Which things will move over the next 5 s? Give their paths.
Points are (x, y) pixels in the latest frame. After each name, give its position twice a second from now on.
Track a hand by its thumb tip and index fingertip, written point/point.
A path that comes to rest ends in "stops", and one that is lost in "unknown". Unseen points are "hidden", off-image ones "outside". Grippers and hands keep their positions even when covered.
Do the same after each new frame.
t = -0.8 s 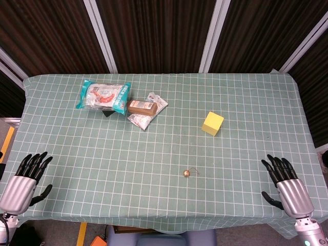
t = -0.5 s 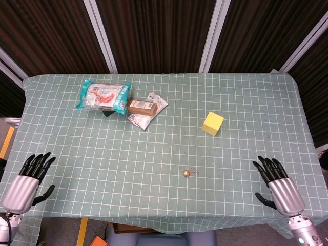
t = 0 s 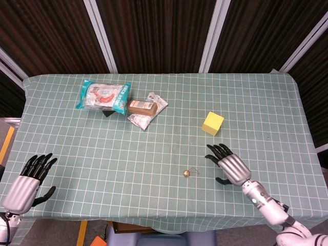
left robot hand: (54, 187)/(56, 159) (53, 187)/(54, 158) (51, 186)/(52, 157) (49, 186)/(50, 158) (49, 186)/(50, 158) (49, 186)/(49, 158) (48, 187)/(49, 158) (47, 187)/(48, 158) (48, 187)/(49, 158) stops
right robot hand: (216, 178)/(206, 157) (202, 177)/(195, 162) (191, 175)/(186, 167) (189, 175)/(186, 170) (187, 174)/(186, 171) (186, 173)/(186, 171) (186, 171)/(186, 169) (185, 172)/(184, 170) (186, 172)/(185, 170) (188, 172)/(187, 171) (189, 173)/(188, 171)

